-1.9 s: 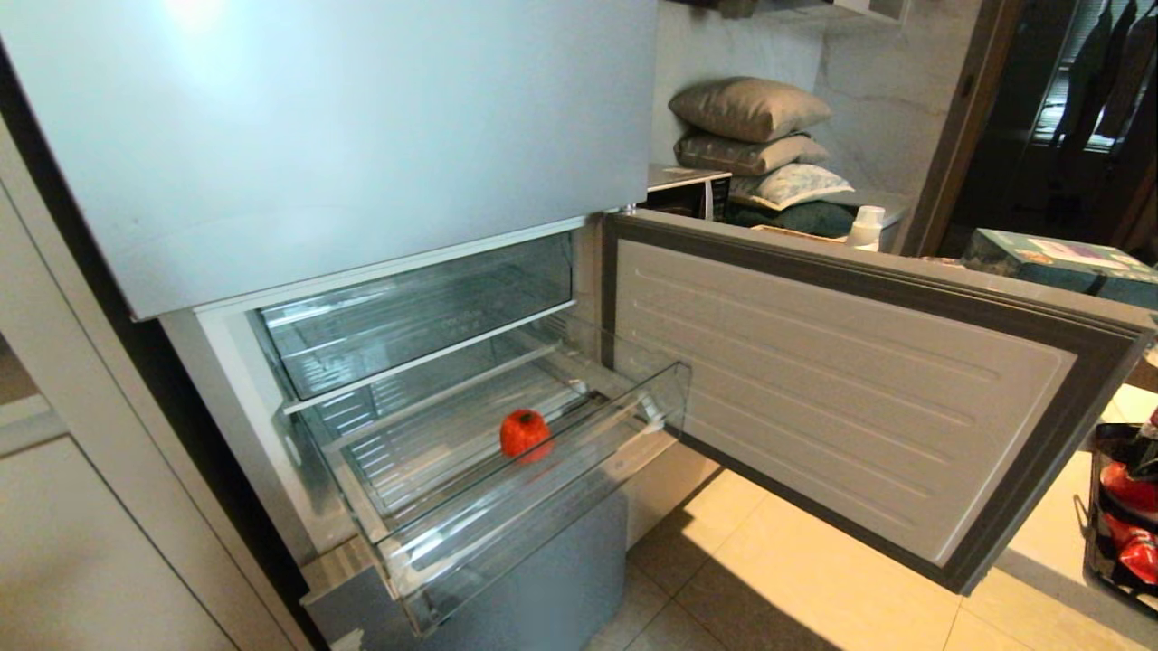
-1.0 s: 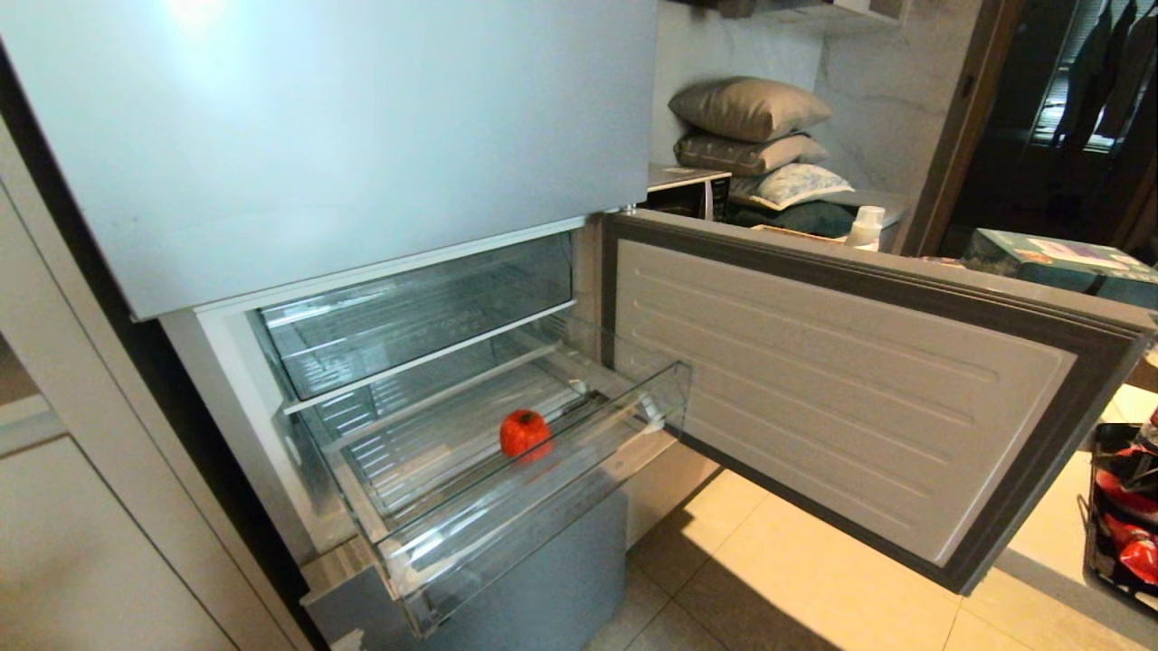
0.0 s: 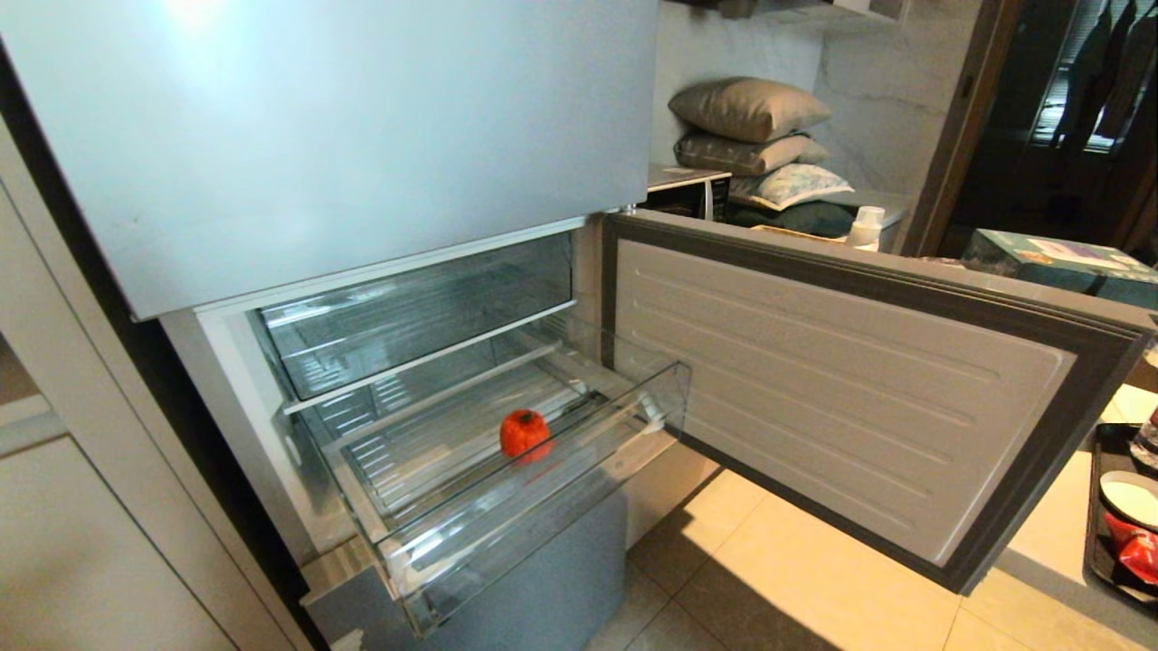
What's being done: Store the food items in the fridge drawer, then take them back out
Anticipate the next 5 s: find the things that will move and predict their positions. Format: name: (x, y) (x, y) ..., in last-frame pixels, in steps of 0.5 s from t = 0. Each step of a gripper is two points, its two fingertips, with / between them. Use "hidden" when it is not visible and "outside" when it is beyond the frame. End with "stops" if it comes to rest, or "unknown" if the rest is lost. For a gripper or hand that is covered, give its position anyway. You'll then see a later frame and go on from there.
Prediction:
orange-red tomato: (525, 436) (525, 436) (525, 436) (525, 436) (525, 436) (553, 433) (581, 430) (707, 438) (831, 465) stops
clear plastic fridge drawer: (492, 458) (492, 458) (492, 458) (492, 458) (492, 458) (523, 453) (554, 448) (697, 452) (840, 472) stops
gray fridge door: (852, 378) (852, 378) (852, 378) (852, 378) (852, 378) (882, 388) (912, 398) (1030, 439) (1120, 479) stops

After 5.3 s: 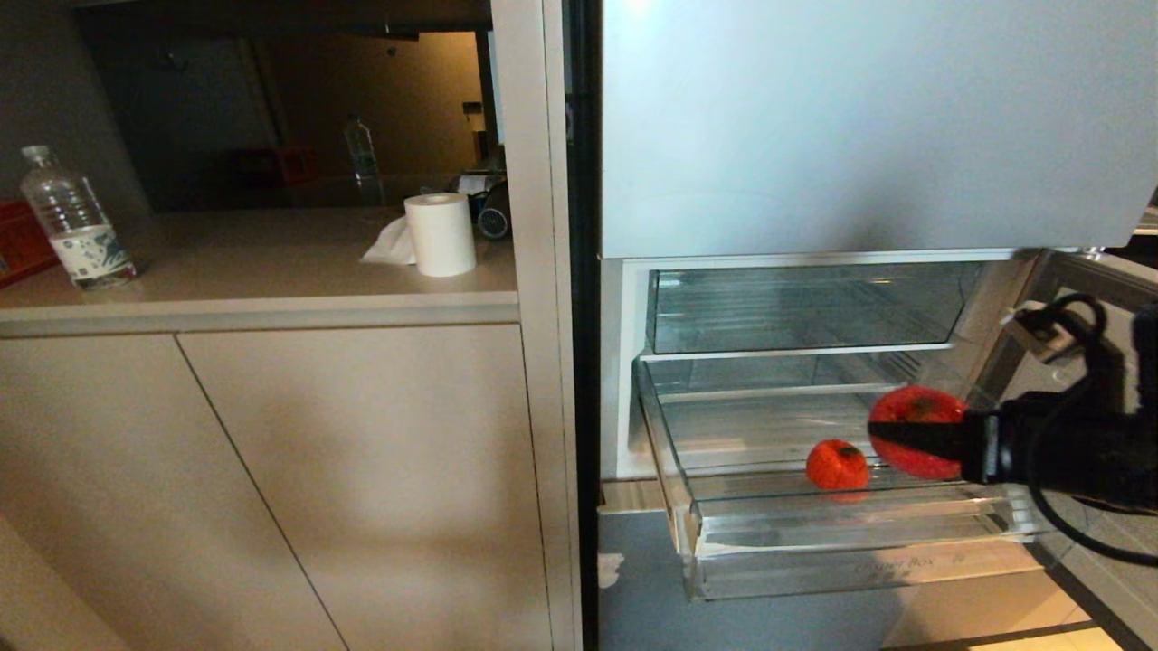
red apple: (921, 432) (831, 424) (805, 437) (788, 448) (774, 456) (757, 467) (738, 472) (728, 482) stops
right gripper: (868, 429)/(897, 414) (792, 423)/(818, 411) (769, 437)/(794, 425) (755, 448)/(780, 436) (740, 456)/(765, 443) (728, 458)/(760, 440) (738, 432)/(765, 421) (783, 432)/(805, 426) (850, 457)/(869, 454) (887, 535)/(902, 533) (891, 573)/(903, 571)

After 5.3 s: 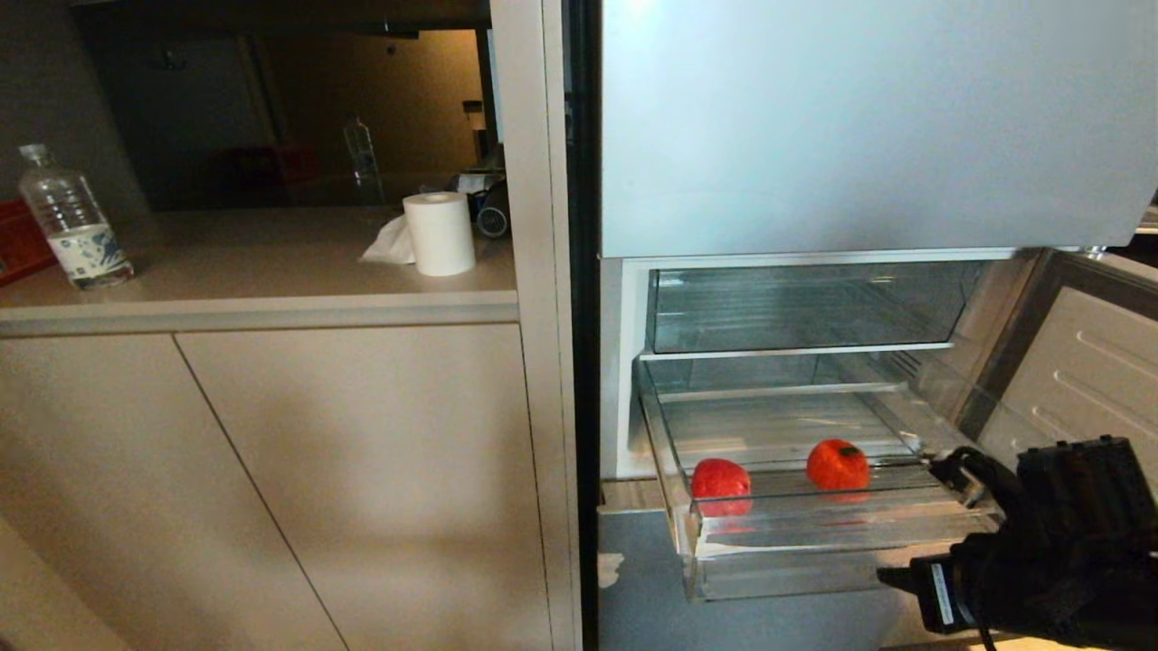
red apple: (722, 488) (707, 457) (690, 419) (678, 392) (675, 385) (675, 385) (675, 385) (675, 385) (675, 385) (661, 385) (592, 385)
orange-red tomato: (838, 468) (814, 439) (787, 401) (767, 374) (762, 369) (762, 369) (762, 369) (762, 369) (762, 369) (747, 368) (676, 361)
clear plastic fridge drawer: (847, 476) (830, 448) (810, 417) (794, 395) (789, 391) (789, 391) (789, 391) (789, 391) (789, 391) (773, 389) (691, 382)
gray fridge door: (1125, 483) (1125, 483) (1125, 483) (1125, 483) (1125, 483) (1125, 483) (1125, 483) (1125, 483) (1125, 483) (1114, 478) (1058, 453)
right gripper: (878, 575)/(888, 571) (823, 508)/(834, 505) (776, 450)/(786, 447) (780, 444)/(790, 441) (860, 454)/(870, 449) (982, 492)/(991, 485) (1055, 541)/(1064, 532) outside outside outside outside

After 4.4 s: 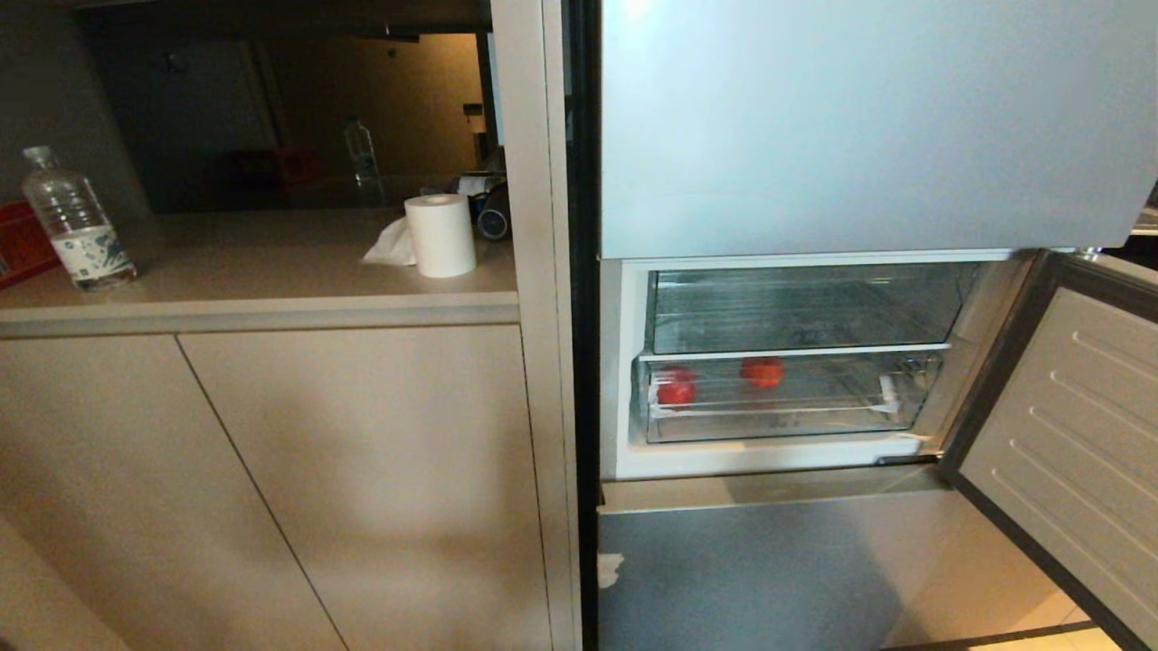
red apple: (675, 385) (606, 385) (539, 386) (486, 396) (432, 405) (389, 412) stops
orange-red tomato: (762, 369) (690, 362) (621, 357) (569, 360) (517, 363) (476, 365) stops
clear plastic fridge drawer: (789, 391) (707, 384) (629, 379) (573, 383) (516, 387) (470, 391) stops
gray fridge door: (1125, 483) (1069, 458) (1014, 434) (967, 417) (919, 400) (881, 387) stops

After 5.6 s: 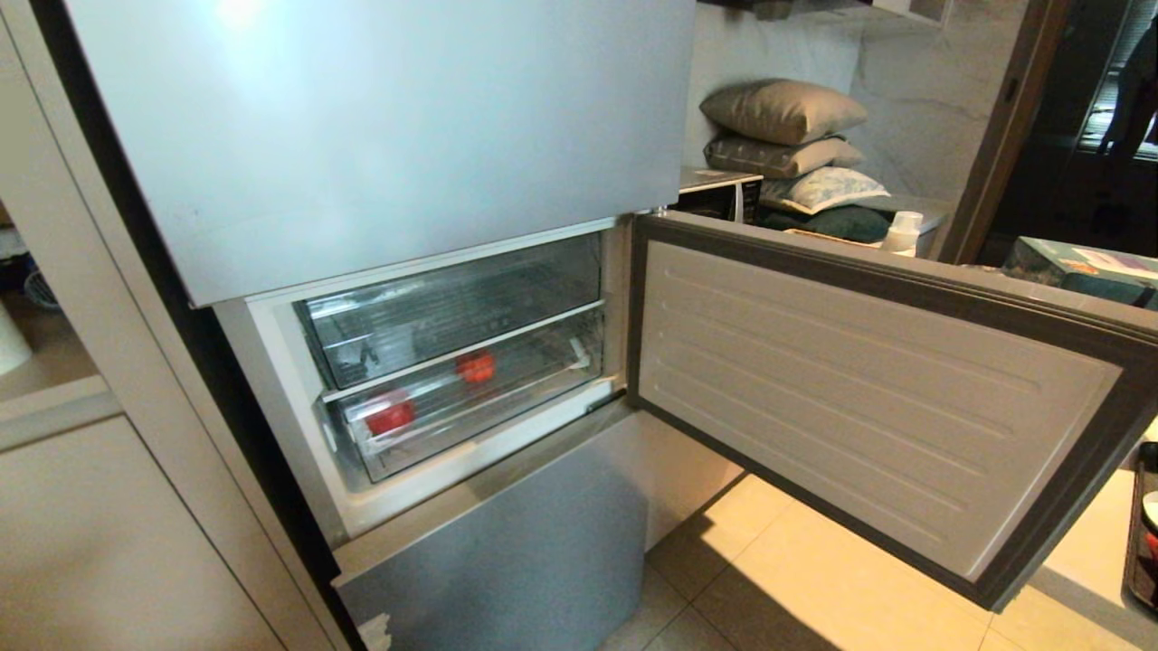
gray fridge door: (881, 387) (881, 387) (881, 387) (881, 392) (880, 400) (875, 420) (862, 442) (845, 456) (806, 468) (668, 474) (480, 456)
right gripper: outside outside outside outside outside outside outside outside (880, 360)/(889, 354) (679, 342)/(687, 337) (501, 336)/(508, 333)

